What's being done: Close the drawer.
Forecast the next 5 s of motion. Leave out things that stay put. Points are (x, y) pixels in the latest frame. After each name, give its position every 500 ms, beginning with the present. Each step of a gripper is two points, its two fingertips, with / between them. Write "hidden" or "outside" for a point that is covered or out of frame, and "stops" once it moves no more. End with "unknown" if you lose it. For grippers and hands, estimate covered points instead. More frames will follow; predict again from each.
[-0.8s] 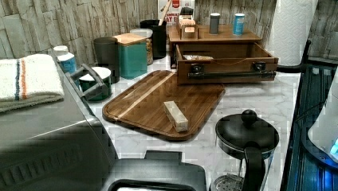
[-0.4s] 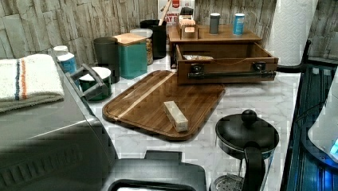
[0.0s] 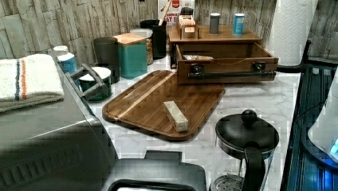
wooden drawer with black handle: (223, 63) (223, 63) (223, 63) (223, 63) (223, 63) (222, 62) (221, 61) (218, 56) (215, 52) (214, 50) (213, 49)
black robot gripper: (140, 1)/(143, 1) (152, 28)/(155, 27) (173, 68)/(175, 67) (198, 84)/(201, 83) (220, 87)/(224, 87) (225, 78)/(228, 78) (221, 80)/(224, 79) (219, 73)/(222, 73) (217, 67)/(220, 66) (213, 63)/(217, 62) (212, 61)/(215, 61)

